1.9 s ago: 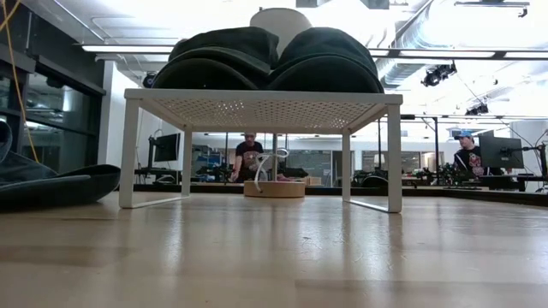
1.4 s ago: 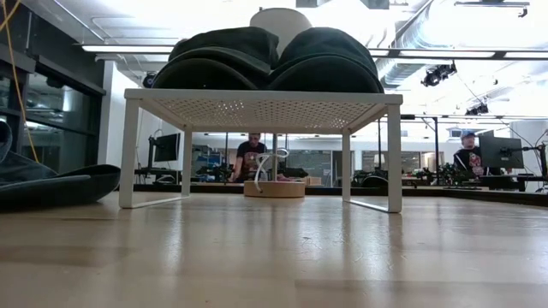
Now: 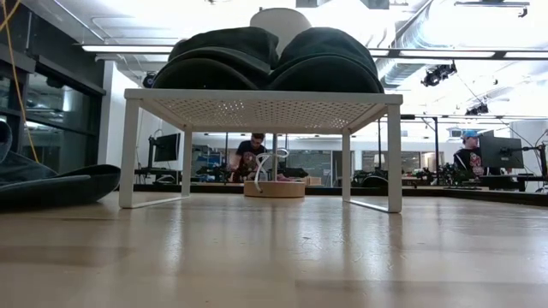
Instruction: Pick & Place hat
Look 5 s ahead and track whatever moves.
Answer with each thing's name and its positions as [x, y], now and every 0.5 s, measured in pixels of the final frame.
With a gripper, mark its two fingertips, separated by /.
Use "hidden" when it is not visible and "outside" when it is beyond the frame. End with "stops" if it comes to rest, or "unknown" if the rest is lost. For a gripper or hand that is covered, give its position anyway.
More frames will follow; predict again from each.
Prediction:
dark green cap: hidden hidden [237, 2] hidden [234, 5] [217, 9] [237, 8] [233, 17] [229, 27] [228, 34] [231, 37]
robot's left gripper: outside outside outside outside outside outside outside outside outside outside [233, 11]/[232, 7]

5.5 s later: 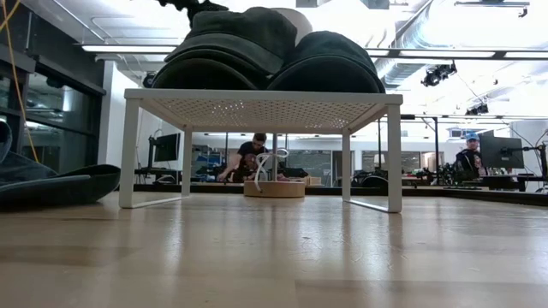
robot's left gripper: [228, 4]/outside outside outside [58, 46]/[71, 30] outside/[5, 43] outside outside outside outside outside outside

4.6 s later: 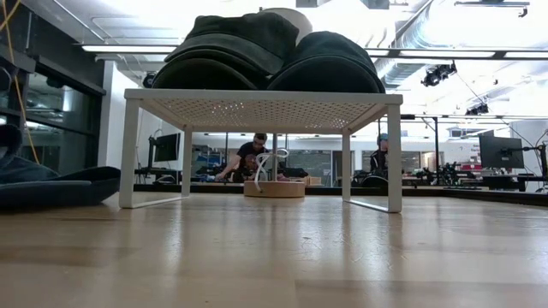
dark blue cap: [46, 181] [36, 187] [41, 152] [45, 7] hidden hidden hidden hidden hidden hidden hidden

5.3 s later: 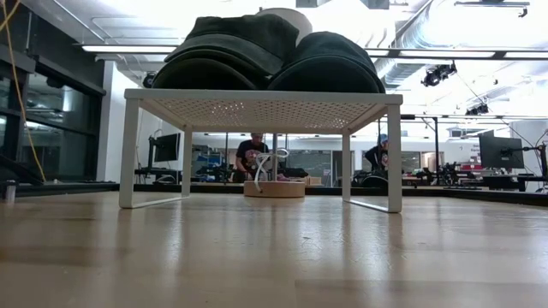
dark blue cap: hidden hidden hidden hidden hidden hidden hidden [381, 7] [355, 12] [334, 27] [331, 30]

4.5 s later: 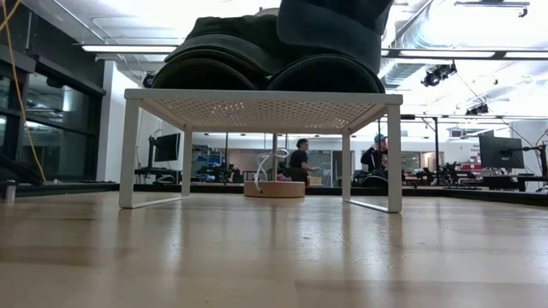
dark blue cap: [334, 27] [331, 30] [329, 33] [326, 35] stops
robot's right gripper: outside outside [322, 6]/[323, 7] [309, 28]/[310, 29] [296, 41]/[298, 43] [294, 38]/[297, 42] [292, 23]/[300, 35] outside/[293, 11] outside outside outside

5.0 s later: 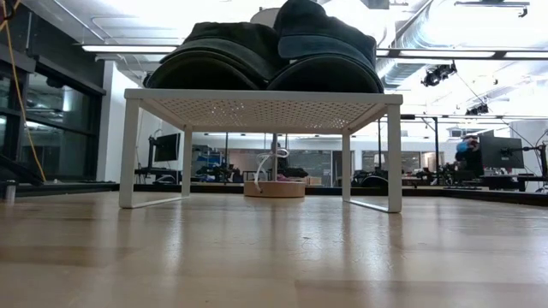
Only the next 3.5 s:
robot's left gripper: outside outside outside [143, 24]/[137, 8] [153, 43]/[152, 39] [146, 37]/[146, 37] [134, 35]/[134, 35] [135, 50]/[134, 50]
robot's right gripper: outside outside outside [380, 50]/[380, 50] [398, 72]/[398, 72] [413, 87]/[413, 87] [415, 98]/[415, 98] [415, 98]/[415, 98]

